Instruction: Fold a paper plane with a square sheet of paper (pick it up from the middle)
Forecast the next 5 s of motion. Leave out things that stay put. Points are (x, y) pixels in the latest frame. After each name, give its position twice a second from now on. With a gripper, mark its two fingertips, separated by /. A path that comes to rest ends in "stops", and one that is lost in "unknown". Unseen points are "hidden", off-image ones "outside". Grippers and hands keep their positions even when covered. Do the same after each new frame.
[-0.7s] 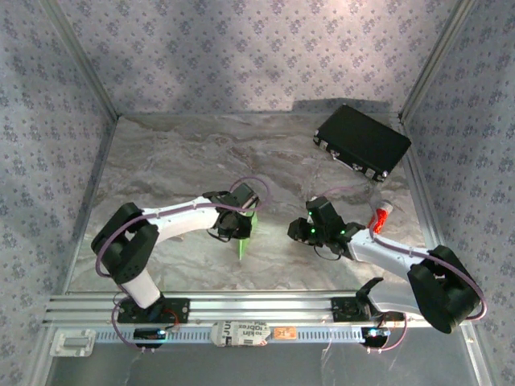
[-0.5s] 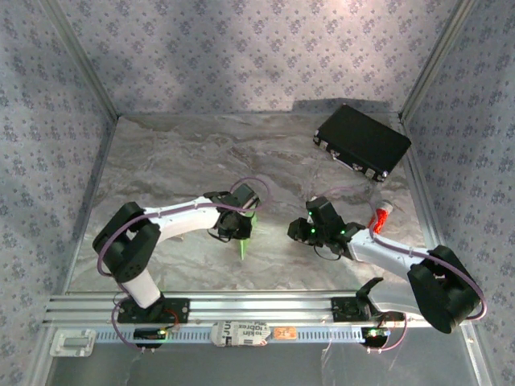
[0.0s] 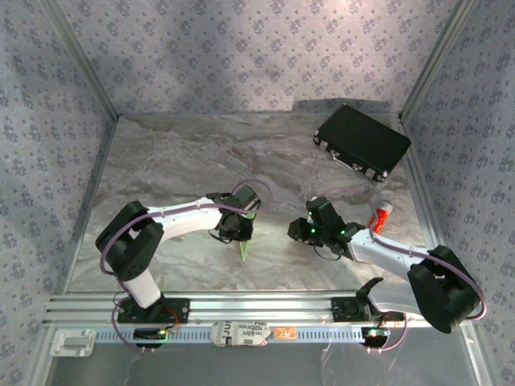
robot's left gripper: (242, 236)/(243, 237) (243, 232)/(243, 232) (241, 235)/(241, 235) (241, 236)/(243, 236) (241, 237)/(244, 237) (242, 238)/(245, 238) (240, 238)/(244, 239) (238, 236)/(248, 236) (237, 234)/(249, 233) (221, 213)/(243, 211) (137, 203)/(166, 194)
robot's right gripper: (290, 231)/(294, 232) (290, 232)/(294, 234) (290, 232)/(294, 234) (290, 232)/(294, 234) (290, 232)/(294, 234) (290, 233)/(294, 234) (290, 233)/(295, 234) (293, 225)/(297, 227) (300, 222)/(305, 224) (334, 199)/(350, 204) (346, 197)/(370, 199)

